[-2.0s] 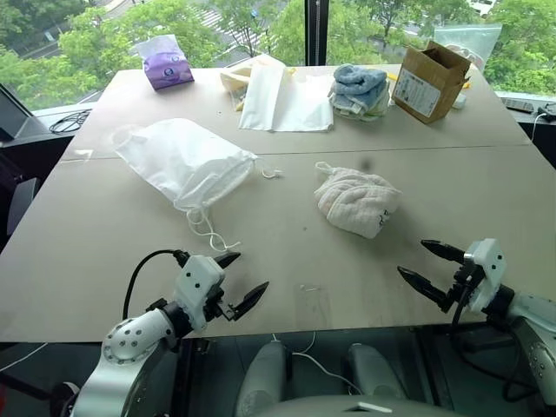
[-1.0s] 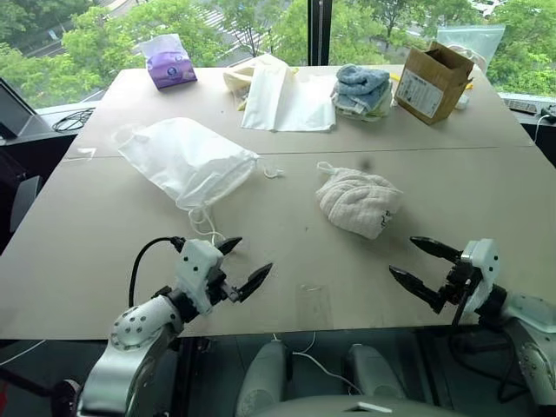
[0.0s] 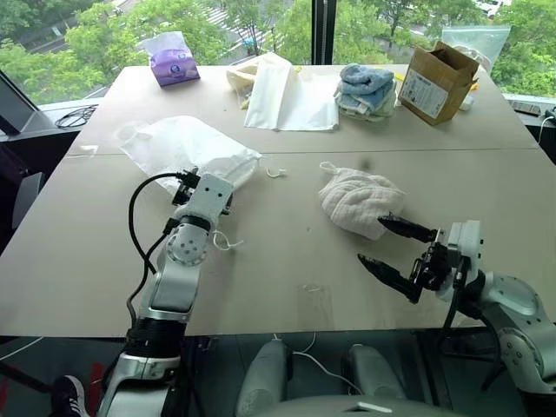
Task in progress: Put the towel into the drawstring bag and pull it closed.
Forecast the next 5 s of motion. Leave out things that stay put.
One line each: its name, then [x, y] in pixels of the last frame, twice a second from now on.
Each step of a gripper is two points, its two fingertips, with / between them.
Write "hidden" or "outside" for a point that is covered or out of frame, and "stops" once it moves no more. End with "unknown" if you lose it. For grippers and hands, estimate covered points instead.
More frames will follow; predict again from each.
beige towel: [360, 201] [360, 201] [360, 201] [360, 201] [343, 214] [346, 191] [350, 185] [349, 186] [317, 194] [317, 176] [290, 180]
white drawstring bag: [188, 162] [185, 156] [194, 151] [205, 145] [202, 147] [204, 148] [209, 149] [211, 150] [247, 145] [271, 154] [263, 180]
left gripper: [196, 169]/[228, 185] [197, 176]/[205, 181] [202, 163]/[207, 165] [208, 150]/[211, 152] [205, 152]/[208, 154] [209, 151]/[213, 153] [210, 152]/[214, 154] [212, 152]/[215, 154] [243, 144]/[248, 146] [273, 161]/[277, 163] [300, 172]/[303, 175]
right gripper: [377, 218]/[357, 255] [384, 211]/[361, 244] [384, 193]/[362, 217] [368, 186]/[352, 201] [350, 211]/[338, 228] [351, 190]/[343, 202] [354, 182]/[345, 192] [356, 182]/[348, 192] [326, 190]/[319, 197] [328, 171]/[322, 176] [308, 176]/[302, 181]

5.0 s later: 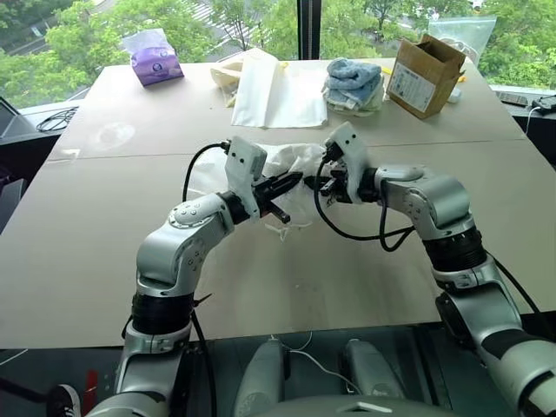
beige towel: [290, 180] [290, 168] [301, 175] [307, 175] [312, 175] [311, 172] [313, 169] [308, 174] [306, 176] [305, 176] [310, 175]
white drawstring bag: [263, 180] [274, 157] [286, 157] [291, 157] [296, 157] stops
left gripper: [300, 172]/[303, 175] [311, 173]/[314, 175] [284, 148]/[288, 150] [286, 148]/[289, 150] [288, 148]/[291, 150] [286, 149]/[290, 151] stops
right gripper: [308, 176]/[302, 181] [302, 160]/[297, 167] [329, 175]/[304, 189] [353, 171]/[326, 187] [377, 166]/[347, 185] [383, 150]/[348, 169] [399, 145]/[359, 164] [360, 172]/[329, 195] [396, 169]/[365, 194] [368, 191]/[340, 202] [377, 176]/[354, 180]

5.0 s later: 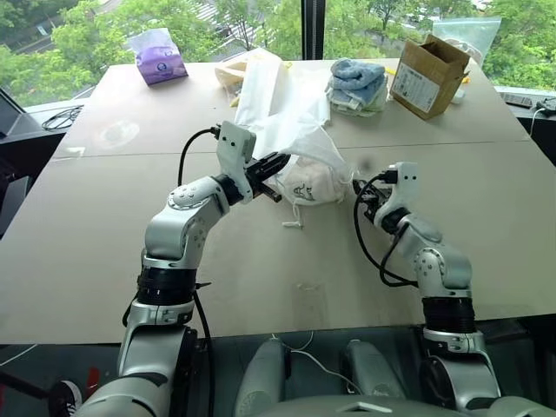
beige towel: [310, 175] [322, 166] [323, 165] [313, 175] [312, 176] [314, 176] [315, 176] [315, 175] [313, 175] [312, 173] [311, 171]
white drawstring bag: [299, 155] [310, 148] [310, 147] [306, 154] [305, 156] [305, 156] [306, 156] [306, 156] [304, 156] [303, 155] [300, 154]
left gripper: [288, 153]/[291, 155] [293, 155]/[296, 158] [292, 155]/[295, 157] [288, 153]/[292, 156] [288, 154]/[291, 156] [288, 154]/[291, 156] [288, 154]/[292, 156] [288, 154]/[292, 156] [289, 154]/[293, 156] [290, 148]/[293, 150] [291, 138]/[295, 141]
right gripper: [377, 176]/[354, 180] [438, 148]/[427, 150] [442, 144]/[433, 146] [407, 165]/[373, 177] [376, 182]/[347, 204] [380, 177]/[351, 195] [384, 171]/[356, 186] [379, 174]/[350, 188] [415, 156]/[379, 169] [392, 177]/[361, 194] [372, 184]/[343, 199]

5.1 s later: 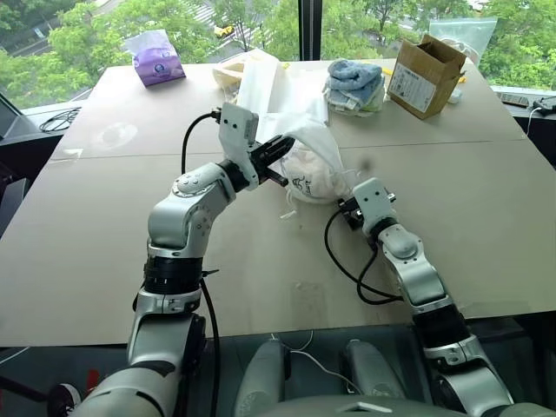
beige towel: [311, 171] [308, 175] [304, 175] [314, 172] [317, 171] [318, 171] [333, 168] [346, 166] [346, 169] [348, 170] [338, 158]
white drawstring bag: [300, 154] [299, 156] [296, 156] [303, 154] [308, 154] [309, 154] [325, 152] [338, 150] [336, 151] [339, 152] [333, 146]
left gripper: [291, 136]/[295, 139] [290, 139]/[293, 142] [288, 145]/[291, 148] [292, 145]/[296, 148] [298, 145]/[301, 148] [299, 145]/[302, 148] [312, 139]/[319, 144] [319, 143]/[330, 151] [303, 185]/[319, 201] [323, 203]/[341, 213] [290, 174]/[304, 181]
right gripper: [369, 184]/[340, 199] [405, 150]/[373, 160] [392, 134]/[376, 141] [394, 141]/[378, 150] [397, 155]/[372, 170] [398, 164]/[386, 173] [407, 144]/[400, 149] [417, 126]/[411, 129] [423, 124]/[418, 128] [418, 122]/[413, 125] [425, 112]/[420, 116]

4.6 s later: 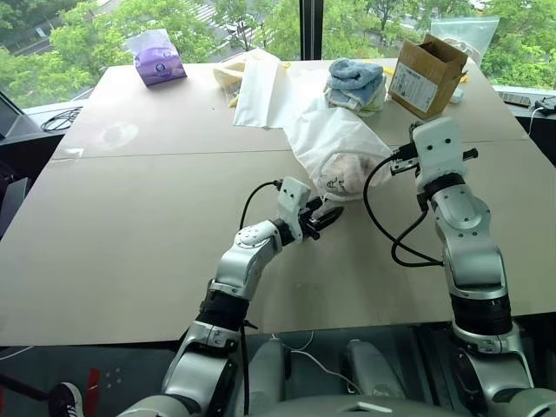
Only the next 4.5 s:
beige towel: [348, 170] [336, 155] [323, 141] [323, 122] [321, 126] [320, 138] [326, 131] [333, 138] [337, 160] [341, 182]
white drawstring bag: [339, 152] [331, 144] [323, 136] [324, 116] [323, 118] [320, 131] [326, 124] [332, 133] [336, 157] [339, 182]
left gripper: [325, 198]/[344, 208] [281, 169]/[294, 174] [238, 139]/[243, 140] [190, 70]/[195, 72] [154, 50]/[160, 52] [129, 68]/[134, 70] [126, 70]/[131, 72] [147, 103]/[154, 109] [177, 163]/[188, 174] [208, 222]/[222, 239]
right gripper: [417, 122]/[412, 125] [427, 110]/[422, 113] [437, 98]/[432, 102] [466, 81]/[461, 85] [481, 87]/[476, 90] [500, 103]/[494, 106] [537, 81]/[531, 84] [534, 110]/[529, 117] [502, 181]/[498, 194] [470, 253]/[467, 271]

